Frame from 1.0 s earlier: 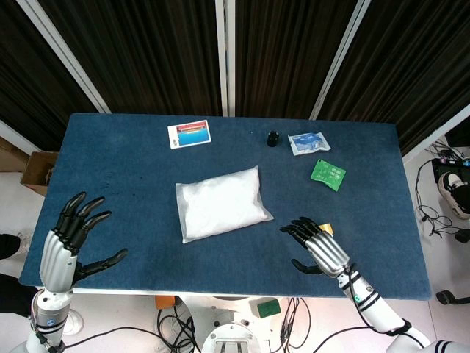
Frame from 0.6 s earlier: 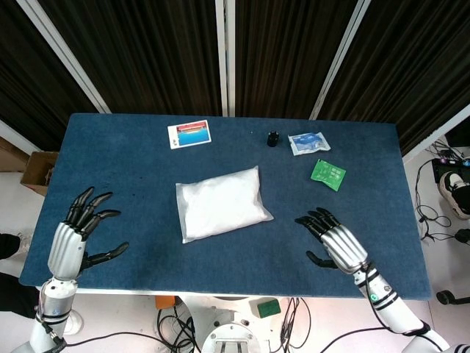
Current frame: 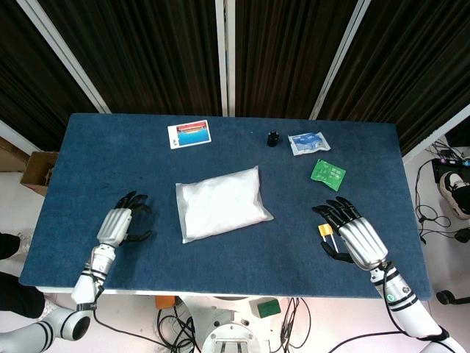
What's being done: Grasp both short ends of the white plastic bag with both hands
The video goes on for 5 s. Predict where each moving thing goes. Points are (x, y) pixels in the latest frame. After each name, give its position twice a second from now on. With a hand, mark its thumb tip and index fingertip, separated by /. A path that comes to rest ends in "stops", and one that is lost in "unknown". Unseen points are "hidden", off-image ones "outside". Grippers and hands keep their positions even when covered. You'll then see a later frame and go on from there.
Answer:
translucent plastic bag: (222, 204) (222, 204) (223, 204) (228, 203) (233, 201) (234, 201) (230, 204) (229, 203) (223, 204) stops
folded white cloth: (222, 204) (222, 204) (223, 204) (228, 203) (233, 201) (234, 201) (230, 204) (229, 203) (223, 204) stops
left robot hand: (151, 232)/(151, 212) (175, 227)/(173, 205) (183, 232)/(183, 202) (189, 228)/(190, 203) (195, 226)/(195, 202) (195, 226)/(196, 202) (196, 225)/(197, 204) (191, 224)/(192, 203) (183, 224)/(185, 204) stops
right robot hand: (322, 243)/(312, 208) (328, 240)/(319, 205) (329, 239)/(322, 205) (328, 238)/(321, 205) (316, 235)/(305, 205) (280, 221)/(265, 198) (267, 224)/(252, 201) (277, 225)/(264, 196) (286, 226)/(281, 190) (271, 224)/(268, 208) (268, 218)/(266, 209)

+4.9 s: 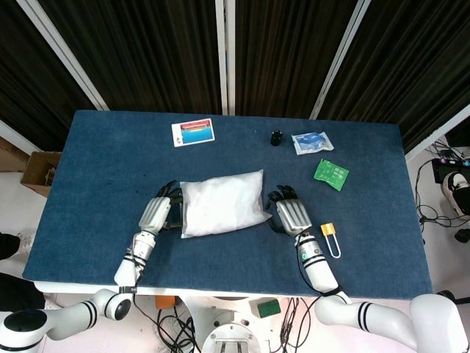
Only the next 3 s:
translucent plastic bag: (223, 204) (222, 204) (221, 203) (236, 201) (273, 194) (300, 202) (300, 204)
folded white cloth: (223, 204) (222, 204) (220, 203) (209, 208) (189, 213) stops
left robot hand: (184, 224)/(187, 206) (184, 224)/(186, 206) (181, 223)/(183, 206) (167, 218)/(168, 208) (144, 215)/(144, 211) (142, 220)/(141, 213) (96, 227)/(92, 190)
right robot hand: (269, 218)/(267, 209) (267, 216)/(265, 211) (267, 214)/(265, 209) (285, 208)/(284, 204) (325, 201)/(325, 197) (352, 214)/(351, 201) (369, 232)/(375, 187)

